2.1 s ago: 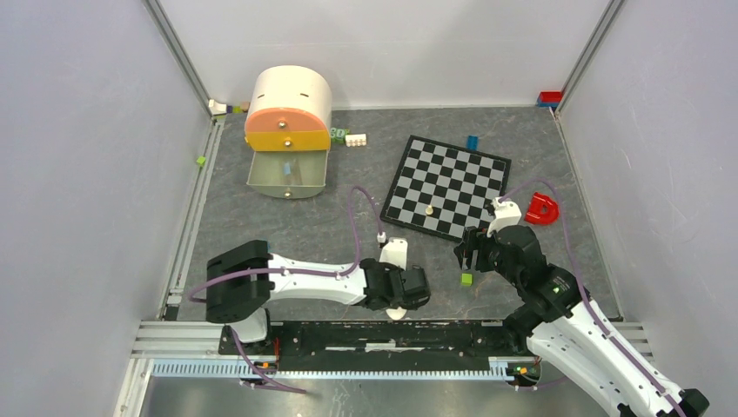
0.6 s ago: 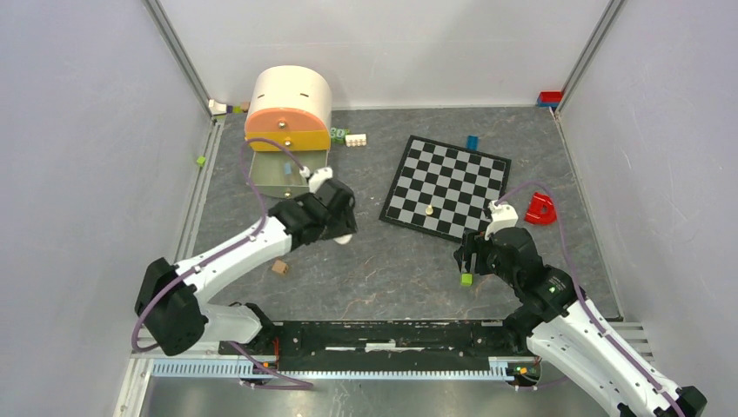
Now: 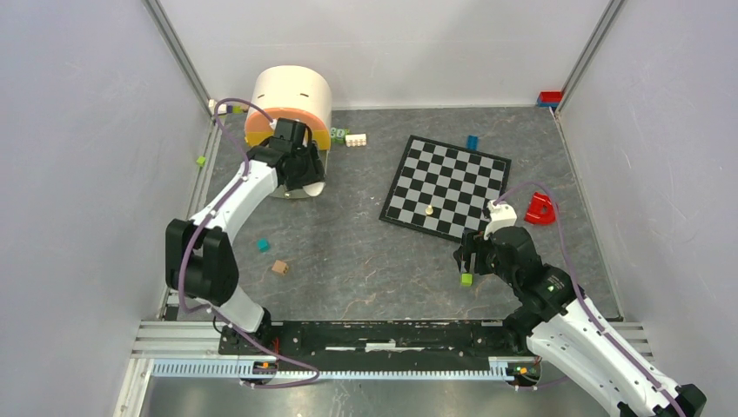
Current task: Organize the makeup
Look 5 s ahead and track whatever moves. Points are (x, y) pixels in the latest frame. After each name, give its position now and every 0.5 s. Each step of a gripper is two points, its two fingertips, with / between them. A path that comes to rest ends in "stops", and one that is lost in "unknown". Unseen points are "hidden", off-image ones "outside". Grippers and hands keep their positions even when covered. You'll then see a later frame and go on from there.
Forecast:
round white makeup puff: (312, 187) (311, 176) (311, 176) (310, 174) (308, 174) hidden hidden hidden hidden (304, 174) (304, 174)
robot's left gripper: (305, 185)/(324, 180) (304, 173)/(323, 168) (303, 173)/(321, 170) (303, 172)/(322, 168) (298, 173)/(317, 170) (298, 170)/(316, 168) (299, 169)/(317, 167) (298, 168)/(320, 166) (287, 148)/(313, 145) (275, 181)/(304, 176) (274, 213)/(303, 208)
robot's right gripper: (454, 253)/(480, 249) (455, 255)/(480, 250) (456, 255)/(481, 250) (456, 256)/(481, 251) (456, 256)/(481, 251) (456, 256)/(481, 251) (457, 257)/(482, 252) (456, 257)/(482, 252) (458, 260)/(484, 256) (467, 233)/(497, 232) (508, 219)/(542, 227)

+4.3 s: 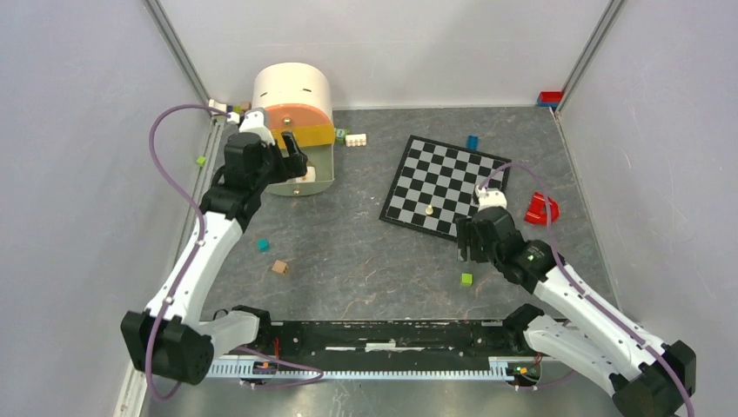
robot's left gripper: (276, 163)/(305, 157) (277, 211)/(305, 206) (274, 213)/(304, 208) (270, 219)/(301, 213) (261, 235)/(291, 221) (267, 241)/(291, 223) (282, 223)/(297, 210) (279, 218)/(290, 207) (281, 213)/(291, 202) (289, 211)/(298, 202) (293, 195)/(301, 187)
robot's right gripper: (460, 246)/(488, 243) (492, 218)/(525, 222) (514, 230)/(545, 243) (502, 227)/(531, 238) (486, 229)/(514, 236) (482, 226)/(508, 235) (484, 227)/(510, 235) (488, 211)/(515, 218) (496, 189)/(524, 193) (495, 192)/(522, 199) (494, 195)/(521, 201)

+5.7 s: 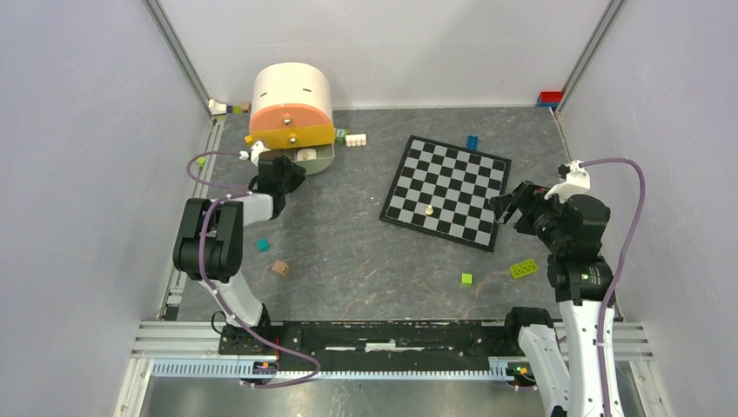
robot's left gripper: (299, 173)/(303, 169) (298, 166)/(302, 162) (298, 161)/(302, 157) (298, 159)/(302, 155) (281, 157)/(292, 144) (269, 189)/(284, 173) (267, 235)/(289, 221) (264, 243)/(291, 229) (273, 229)/(299, 219) stops
robot's right gripper: (493, 198)/(520, 205) (492, 200)/(519, 206) (492, 200)/(519, 206) (492, 200)/(519, 206) (490, 204)/(518, 209) (489, 211)/(517, 214) (483, 219)/(513, 223) (476, 216)/(504, 221) (474, 217)/(502, 225) (476, 215)/(503, 224) (446, 232)/(474, 232)

